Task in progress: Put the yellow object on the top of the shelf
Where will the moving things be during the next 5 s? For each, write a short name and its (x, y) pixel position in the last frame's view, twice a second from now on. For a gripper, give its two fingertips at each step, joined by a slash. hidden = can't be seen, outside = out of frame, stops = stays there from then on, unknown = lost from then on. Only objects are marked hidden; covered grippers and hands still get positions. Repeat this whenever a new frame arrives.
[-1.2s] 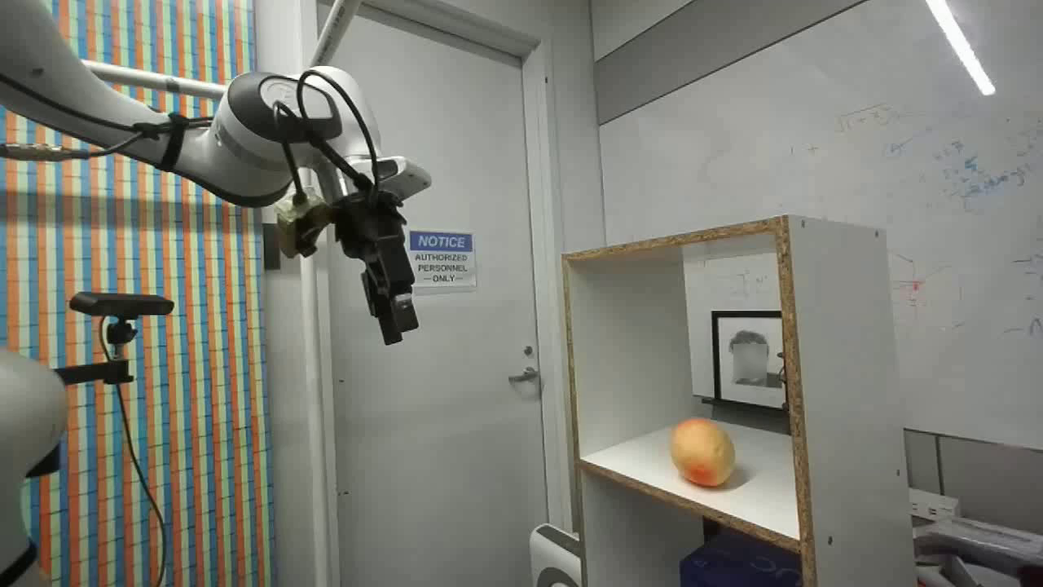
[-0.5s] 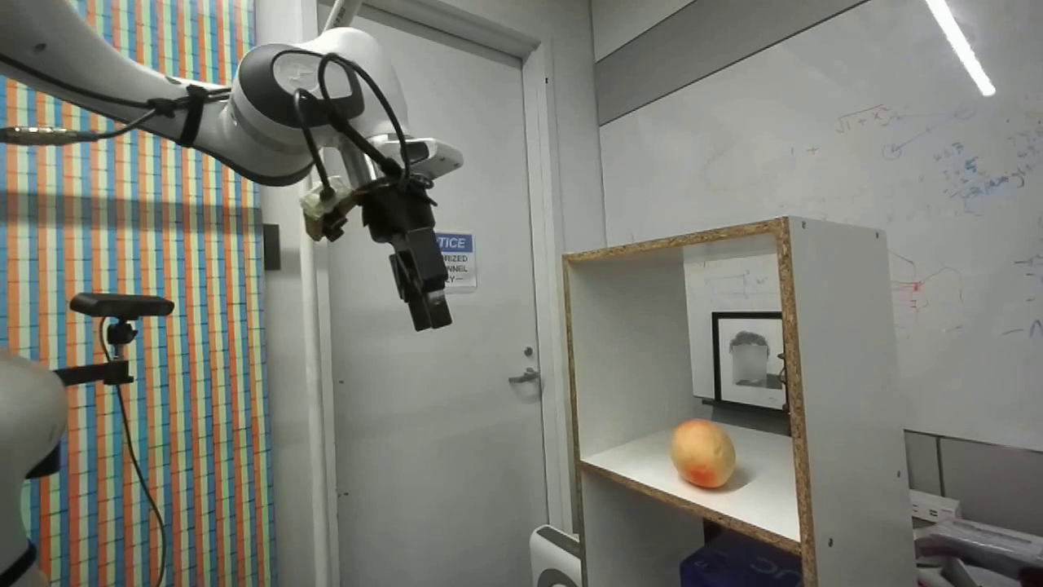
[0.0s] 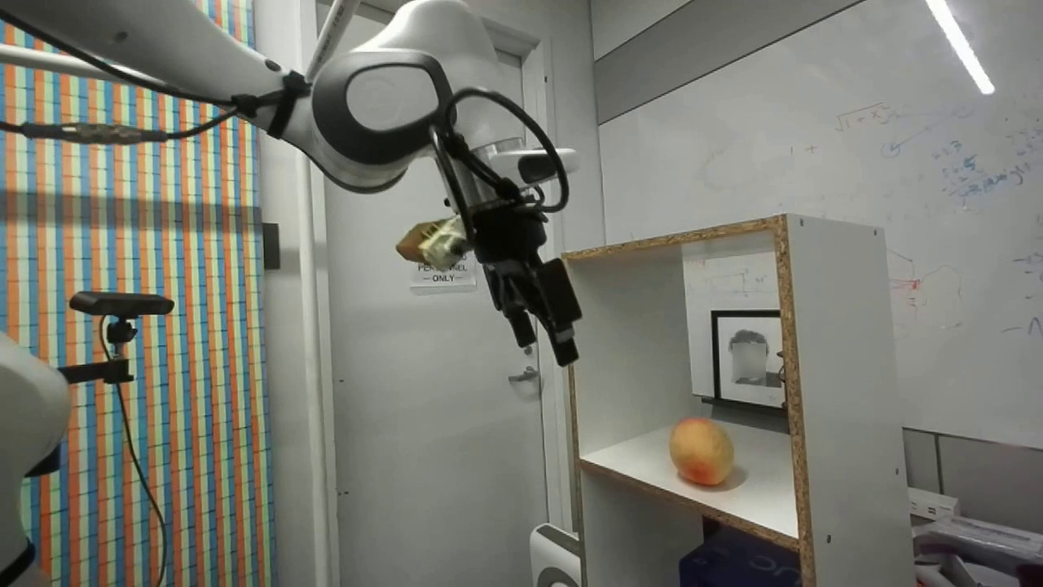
yellow-red peach: (702, 452) (705, 452) (707, 452) (707, 451) (692, 444) (612, 380) (560, 237) (626, 184) (668, 197) (695, 217) (695, 217)
gripper: (571, 363)/(532, 348) (653, 416)/(607, 396) (710, 462)/(663, 437) (742, 455)/(696, 432) (732, 453)/(700, 437) (661, 406)/(636, 400) (590, 232)/(573, 245) (654, 164)/(640, 170) (718, 202)/(704, 204) (701, 169)/(687, 179) (636, 153)/(620, 170)

